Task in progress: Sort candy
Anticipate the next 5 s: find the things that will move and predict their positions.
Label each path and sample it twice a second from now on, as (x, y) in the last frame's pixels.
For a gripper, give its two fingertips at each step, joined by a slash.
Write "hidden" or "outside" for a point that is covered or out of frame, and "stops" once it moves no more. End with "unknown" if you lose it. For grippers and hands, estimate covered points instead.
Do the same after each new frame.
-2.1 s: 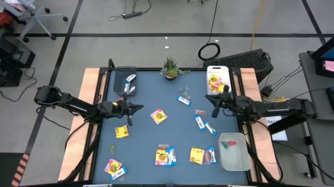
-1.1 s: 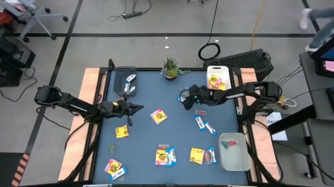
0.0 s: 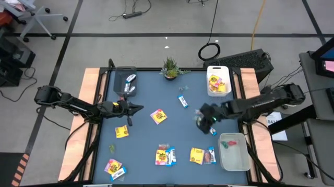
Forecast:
green gummy in clear wrapper: (198, 113) hidden hidden (232, 153) stops
blue and white candy bar: (210, 128) (210, 128) (210, 128) (210, 128) (210, 128) hidden hidden (185, 119) (182, 115) (178, 108) (176, 106)
robot's left gripper: (144, 107)/(144, 108) (144, 107)/(144, 108) (144, 110)/(144, 110) (144, 110)/(144, 110) (144, 110)/(144, 110) (144, 110)/(144, 110) (146, 109)/(146, 109) (157, 112)/(157, 114) (169, 109)/(170, 113) (171, 107)/(173, 111) (172, 101)/(175, 106)
robot's right gripper: (200, 122)/(200, 122) (226, 142)/(226, 142) (236, 145)/(236, 145) (233, 139)/(237, 136) (213, 129)/(217, 125) (211, 134)/(215, 130) (210, 133)/(211, 131) (190, 125)/(191, 122) (184, 115)/(185, 112) (180, 108)/(180, 105) (179, 106)/(180, 104)

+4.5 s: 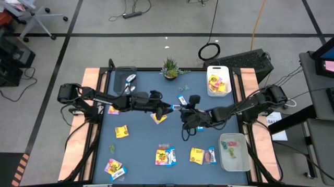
blue and white candy bar: (177, 108) (176, 106) (176, 105) (176, 104) (167, 97) (142, 83) hidden hidden hidden (122, 78) (122, 78)
robot's left gripper: (171, 106)/(173, 111) (172, 101)/(175, 106) (177, 103)/(178, 106) (176, 105)/(177, 106) (170, 97)/(170, 98) (137, 84)/(137, 85) (127, 77)/(127, 77) (124, 74)/(126, 77) (125, 82)/(128, 85) (130, 116)/(130, 119) (127, 131)/(126, 136)
robot's right gripper: (180, 108)/(180, 105) (179, 106)/(180, 104) (179, 106)/(180, 103) (179, 106)/(180, 102) (180, 107)/(183, 99) (183, 105)/(185, 102) (183, 105)/(184, 104) (183, 105)/(183, 105) (178, 111)/(178, 111) stops

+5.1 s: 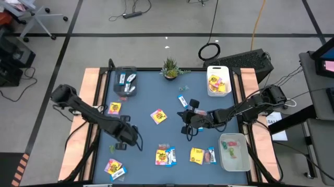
yellow candy packet: hidden hidden hidden (158, 124) (165, 111) (166, 109) (167, 108) (178, 99) (208, 83) (219, 85) (222, 87)
robot's left gripper: (128, 131)/(127, 137) (127, 130)/(124, 136) (134, 135)/(134, 135) (161, 121)/(161, 122) (166, 109)/(166, 109) (167, 107)/(167, 107) (166, 104)/(167, 109) (159, 103)/(161, 110) (157, 104)/(158, 111) stops
robot's right gripper: (178, 113)/(178, 113) (178, 113)/(178, 113) (179, 114)/(179, 114) (178, 120)/(178, 119) (168, 119)/(171, 113) (164, 115)/(166, 111) (166, 112)/(167, 111) (179, 102)/(179, 102) (204, 87)/(204, 87) (215, 83)/(215, 83) (215, 86)/(216, 85)

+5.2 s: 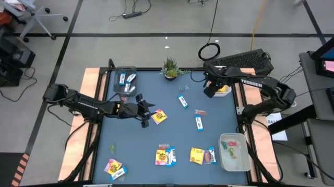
red gummy in clear wrapper: (200, 112) (200, 112) (200, 112) hidden hidden hidden hidden (235, 148) stops
robot's left gripper: (155, 106)/(157, 112) (155, 108)/(156, 114) (157, 111)/(158, 115) (157, 111)/(157, 115) (157, 112)/(157, 115) (157, 112)/(157, 115) (157, 116)/(157, 119) (162, 132)/(161, 135) (162, 148)/(161, 150) (168, 149)/(164, 155) (169, 150)/(167, 154)
robot's right gripper: (212, 88)/(215, 85) (211, 92)/(211, 92) (203, 114)/(204, 111) (202, 115)/(203, 111) (208, 120)/(209, 119) (227, 145)/(228, 145) (234, 147)/(235, 146) (222, 142)/(223, 139) (201, 123)/(201, 123) (180, 111)/(180, 111) (176, 102)/(176, 102)

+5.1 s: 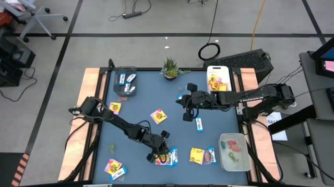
blue and white candy bar: (170, 158) (170, 155) (169, 150) (169, 150) (170, 149) (171, 149) (172, 148) (171, 146) (170, 144) (171, 142) (174, 134)
robot's left gripper: (169, 151)/(168, 153) (169, 150)/(169, 150) (163, 138)/(163, 138) (170, 142)/(167, 150) (171, 144)/(169, 149) (172, 147)/(170, 152) (176, 148)/(172, 157) (174, 148)/(171, 153) (171, 146)/(171, 146) (172, 145)/(169, 150) (175, 137)/(171, 144)

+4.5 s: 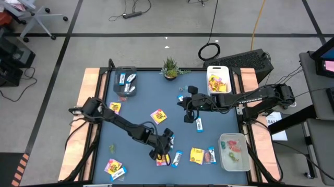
blue and white candy bar: (171, 142) (174, 134) (175, 131) (175, 131) (174, 131) (171, 125) hidden hidden hidden hidden (124, 87)
robot's left gripper: (172, 145)/(169, 150) (175, 137)/(171, 144) (176, 130)/(175, 137) (174, 126)/(177, 133) (173, 124)/(175, 129) (164, 116)/(164, 117) (133, 86)/(133, 87) (125, 81)/(126, 81) (124, 80)/(126, 84) (122, 93)/(122, 95) (120, 130)/(120, 131)

